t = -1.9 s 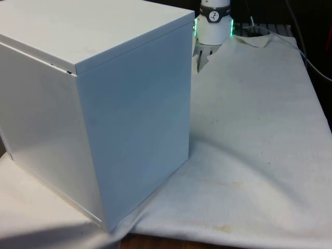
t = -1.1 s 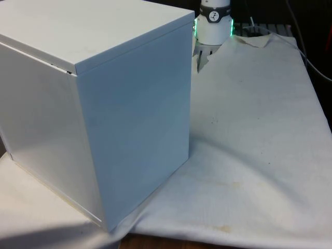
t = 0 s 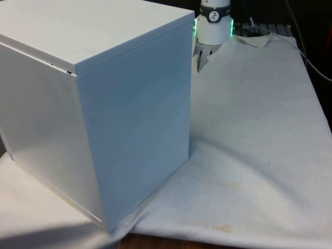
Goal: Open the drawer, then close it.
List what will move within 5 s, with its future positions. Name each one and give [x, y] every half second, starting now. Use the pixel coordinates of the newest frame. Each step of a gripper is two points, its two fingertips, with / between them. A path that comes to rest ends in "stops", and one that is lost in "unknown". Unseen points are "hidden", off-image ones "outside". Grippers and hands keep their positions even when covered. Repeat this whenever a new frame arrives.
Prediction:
robot gripper: outside outside outside outside [155, 16]/[149, 3] [153, 22]/[146, 7] [150, 25]/[144, 10] [149, 25]/[142, 11] [147, 23]/[142, 12] [145, 20]/[142, 14] [144, 16]/[143, 13]

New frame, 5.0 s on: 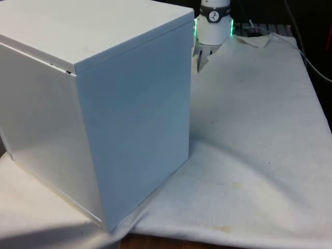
white drawer: hidden hidden [112, 34] [123, 31] [135, 27] [148, 24] [158, 22] [159, 25] [158, 29] stops
robot gripper: [144, 16]/[143, 13] [147, 16]/[146, 13] [150, 15]/[149, 13] [159, 12]/[157, 10] [168, 9]/[166, 7] [176, 7]/[175, 4] [183, 4]/[181, 2] [191, 11]/[183, 4] [196, 19]/[182, 10] [199, 24]/[183, 15] [204, 27]/[190, 18]

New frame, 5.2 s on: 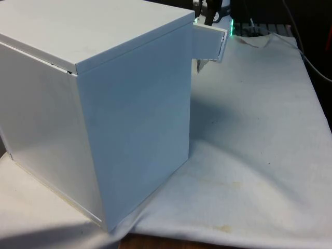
white drawer: [158, 30] [158, 30] [158, 30] [158, 30] [158, 30] [158, 30] [158, 30] [156, 29] [151, 29] [143, 29] [132, 31]
robot gripper: [206, 28]/[193, 19] [202, 29]/[188, 19] [197, 29]/[183, 20] [191, 30]/[178, 21] [184, 31]/[171, 22] [178, 32]/[166, 23] [174, 32]/[163, 22] [171, 29]/[161, 20] [167, 26]/[156, 17] [162, 24]/[151, 14] [157, 22]/[147, 13]

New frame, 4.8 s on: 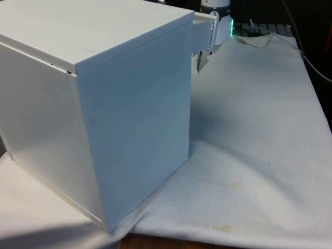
white drawer: [137, 30] [125, 32] [113, 34] hidden hidden hidden hidden hidden hidden hidden hidden
robot gripper: [159, 22]/[148, 13] [154, 22]/[144, 12] [148, 21]/[139, 11] [144, 21]/[135, 11] [145, 21]/[136, 11] [147, 22]/[138, 11] [152, 22]/[142, 10] [158, 21]/[149, 9] [165, 20]/[156, 8] [170, 20]/[161, 8] [172, 20]/[163, 8]

